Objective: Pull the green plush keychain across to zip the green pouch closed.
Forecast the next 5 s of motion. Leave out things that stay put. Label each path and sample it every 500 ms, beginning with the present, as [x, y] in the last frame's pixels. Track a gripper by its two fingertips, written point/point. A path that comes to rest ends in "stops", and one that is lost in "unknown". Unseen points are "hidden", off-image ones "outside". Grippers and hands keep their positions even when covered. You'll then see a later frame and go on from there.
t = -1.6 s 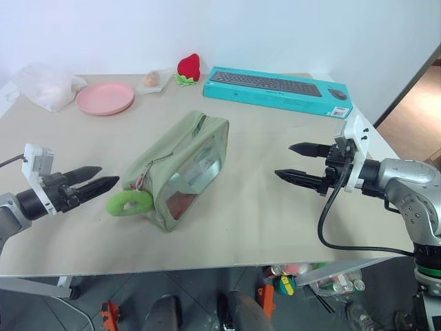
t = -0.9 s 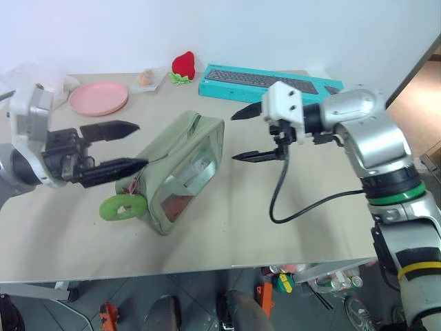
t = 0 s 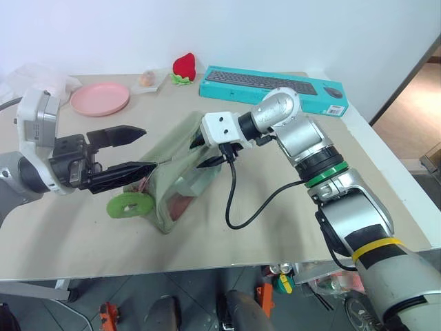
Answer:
green pouch with clear window: [176, 170] [193, 153] [210, 135] [200, 146] [186, 156] [183, 157] [181, 159] [181, 159] [181, 161] stops
green plush ring keychain: [130, 205] [140, 159] [150, 113] [142, 118] [122, 140] [118, 146] [113, 146] [113, 146] [114, 147] [114, 146] [113, 141]
left gripper: [147, 132]/[158, 165] [143, 131]/[156, 162] [140, 129]/[154, 159] [137, 132]/[151, 160] [137, 132]/[151, 159] [136, 127]/[149, 157] [118, 123]/[132, 152] [119, 123]/[133, 152] [97, 131]/[113, 148] [78, 140]/[95, 144] [95, 137]/[106, 141]
right gripper: [189, 148]/[196, 167] [206, 140]/[209, 152] [222, 132]/[221, 137] [211, 139]/[210, 143] [195, 141]/[191, 150] [189, 112]/[179, 129] [254, 121]/[245, 140] [237, 137]/[229, 157] [237, 149]/[229, 163] [236, 160]/[231, 166] [235, 161]/[230, 167]

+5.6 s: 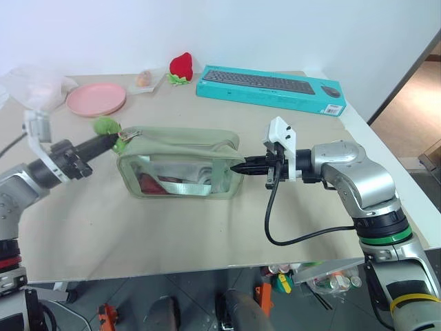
green pouch with clear window: [181, 162] [178, 162] [178, 162] [178, 162] [179, 162] [182, 162] [187, 162] [190, 163] stops
green plush ring keychain: [111, 134] [136, 110] [169, 123] [167, 123] [167, 123] [166, 121] [169, 119] [165, 123] [159, 128] [154, 129] [180, 117]
left gripper: [115, 134]/[119, 137] [136, 108]/[142, 111] [147, 117]/[157, 127] [108, 124]/[117, 130] [121, 155]/[128, 159] [130, 157]/[135, 159] [136, 158]/[141, 160] [139, 158]/[144, 160] stops
right gripper: [235, 163]/[230, 168] [232, 164]/[227, 170] [232, 164]/[227, 170] [232, 164]/[227, 170] [233, 164]/[228, 170] [239, 146]/[231, 164] [217, 99]/[205, 120] [191, 98]/[178, 117] [171, 111]/[159, 130] [161, 120]/[153, 132] [187, 110]/[183, 115]

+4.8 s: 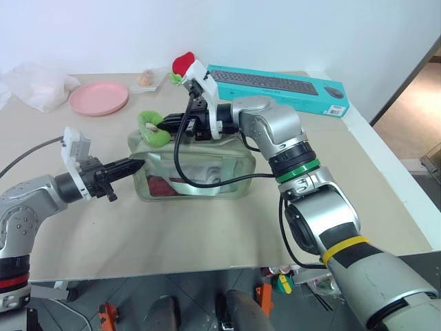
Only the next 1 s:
green pouch with clear window: [192, 163] [195, 160] [201, 165]
green plush ring keychain: [154, 129] [220, 99] [280, 134]
left gripper: [141, 159]/[145, 161] [143, 161]/[148, 163] [148, 165]/[153, 167]
right gripper: [160, 122]/[156, 126] [228, 92]/[224, 97] [288, 130]/[285, 134]

